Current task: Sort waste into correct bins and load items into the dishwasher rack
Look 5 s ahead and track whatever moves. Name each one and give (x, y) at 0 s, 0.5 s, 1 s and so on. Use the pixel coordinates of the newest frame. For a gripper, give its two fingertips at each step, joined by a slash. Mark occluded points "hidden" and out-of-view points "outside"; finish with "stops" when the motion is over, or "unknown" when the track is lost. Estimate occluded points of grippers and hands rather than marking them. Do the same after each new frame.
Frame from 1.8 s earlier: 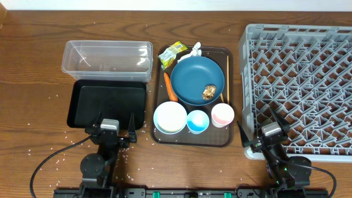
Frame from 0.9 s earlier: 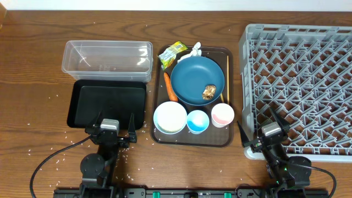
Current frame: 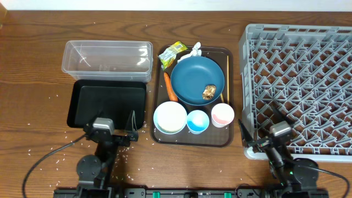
light blue cup: (197, 122) (197, 122) (197, 122) (197, 122) (197, 122) (197, 123) (192, 119) (183, 79) (192, 77) (195, 77) (267, 93)
robot's left gripper: (103, 109)/(132, 111) (111, 83)/(139, 83) (133, 69)/(157, 66) (163, 87)/(185, 90) (180, 112)/(196, 118) (186, 122)/(191, 124) (182, 124)/(182, 124) (171, 80)/(171, 80) (184, 77)/(184, 77) (182, 77)/(185, 76) (169, 69)/(178, 66)
robot's right gripper: (241, 119)/(270, 106) (241, 91)/(270, 79) (232, 66)/(257, 58) (233, 79)/(258, 78) (233, 78)/(258, 76) (233, 78)/(258, 76) (233, 79)/(258, 77) (221, 75)/(235, 69) (207, 89)/(206, 70) (199, 89)/(199, 76) (278, 75)/(289, 79)

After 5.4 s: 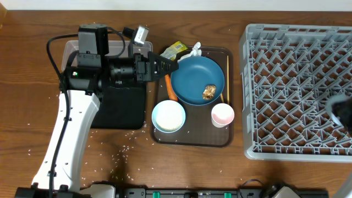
light blue cup: (338, 109) (333, 117) (327, 125) (327, 125) (327, 125) (327, 125) (327, 125) hidden hidden hidden (327, 125)
pink cup: (222, 115) (222, 115) (222, 115) (222, 115) (217, 122) (206, 102) (191, 65) (194, 69) hidden hidden hidden
robot's left gripper: (168, 69)/(177, 66) (166, 69)/(177, 65) (180, 92)/(204, 97) (204, 109)/(219, 118) (212, 119)/(213, 119) (197, 88)/(198, 88) (181, 65)/(182, 65) (185, 69)/(185, 69) (178, 66)/(187, 65) (173, 64)/(186, 63) (173, 64)/(186, 63)
robot's right gripper: (340, 108)/(350, 122) (333, 115)/(345, 134) (333, 80)/(347, 104) (322, 75)/(337, 96) (321, 75)/(336, 97) (310, 74)/(328, 92) (235, 75)/(242, 62) (199, 88)/(202, 65) (221, 76)/(226, 63) (323, 77)/(337, 82) outside

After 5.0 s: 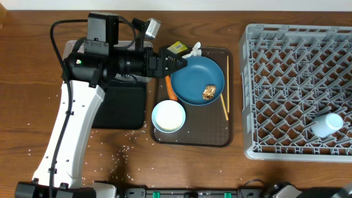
dark blue plate: (197, 80) (197, 80) (197, 80) (197, 80) (200, 80) (206, 81) (207, 87) (169, 97) (122, 107) (102, 102) (107, 84)
brown food scrap: (209, 92) (209, 92) (209, 92) (209, 92) (211, 92) (218, 92) (219, 95) (181, 102) (133, 111) hidden hidden
robot's left gripper: (173, 64)/(186, 63) (173, 65)/(186, 64) (168, 68)/(187, 69) (158, 82)/(181, 86) (167, 86)/(183, 87) (180, 86)/(188, 86) (183, 86)/(183, 86) (172, 79)/(172, 79) (85, 95)/(85, 95) (78, 95)/(78, 95) (81, 87)/(81, 87)
robot's right gripper: outside outside outside (318, 53)/(336, 69) (307, 56)/(326, 71) stops

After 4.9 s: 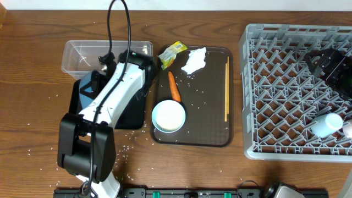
dark blue plate: (102, 89) (121, 72) (168, 64) (198, 65) (290, 42) hidden hidden (348, 73) (336, 74) (331, 75) (330, 75)
robot's left gripper: (82, 91)/(83, 91) (80, 79)/(80, 79) (133, 62)/(134, 62) (153, 67)/(160, 67) (140, 65)/(176, 66) (139, 69)/(174, 70) (137, 72)/(173, 73) (137, 72)/(173, 73) (137, 72)/(173, 73) (134, 66)/(170, 69) (94, 65)/(132, 59)
robot's right gripper: (307, 56)/(327, 71) (291, 55)/(310, 64) (212, 69)/(231, 57) (220, 59)/(220, 59) (342, 48)/(342, 48) outside outside outside (319, 52)/(345, 45) (258, 54)/(276, 51) (214, 80)/(225, 80)

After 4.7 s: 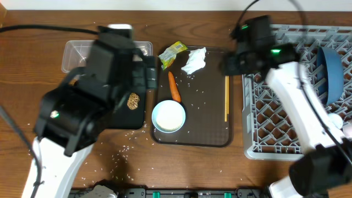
wooden chopstick: (226, 92) (226, 92) (227, 93) (226, 93) (223, 93) (227, 90) (242, 84) (257, 79) hidden hidden hidden
robot's left gripper: (109, 64)/(147, 62) (93, 69)/(131, 64) stops
robot's right gripper: (220, 67)/(234, 66) (215, 86)/(224, 86) (217, 89)/(228, 90) (217, 85)/(228, 86) (219, 89)/(227, 90) (214, 89)/(214, 89) (247, 62)/(247, 62) (255, 75)/(263, 74) (218, 77)/(230, 77) (220, 87)/(230, 88) (222, 89)/(222, 89)

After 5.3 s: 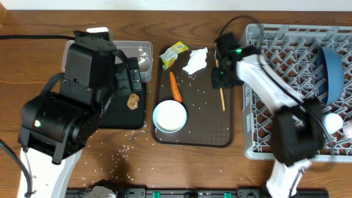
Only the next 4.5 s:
wooden chopstick: (220, 80) (259, 66) hidden hidden hidden hidden hidden hidden hidden hidden
yellow-green wrapper: (174, 54) (174, 54) (174, 54) hidden hidden hidden hidden hidden hidden (128, 58)
robot's left gripper: (93, 69)/(131, 65) (93, 69)/(131, 65) (93, 69)/(131, 65) (107, 65)/(144, 64) (140, 37)/(171, 42) (167, 56)/(187, 67) (177, 60)/(180, 62) (160, 50)/(160, 51) (124, 63)/(125, 64) (144, 58)/(160, 69)
robot's right gripper: (221, 82)/(221, 82) (266, 68)/(266, 68) (250, 75)/(263, 75) (219, 54)/(237, 52) (291, 51)/(324, 63) (288, 64)/(321, 76) (287, 65)/(320, 77) stops

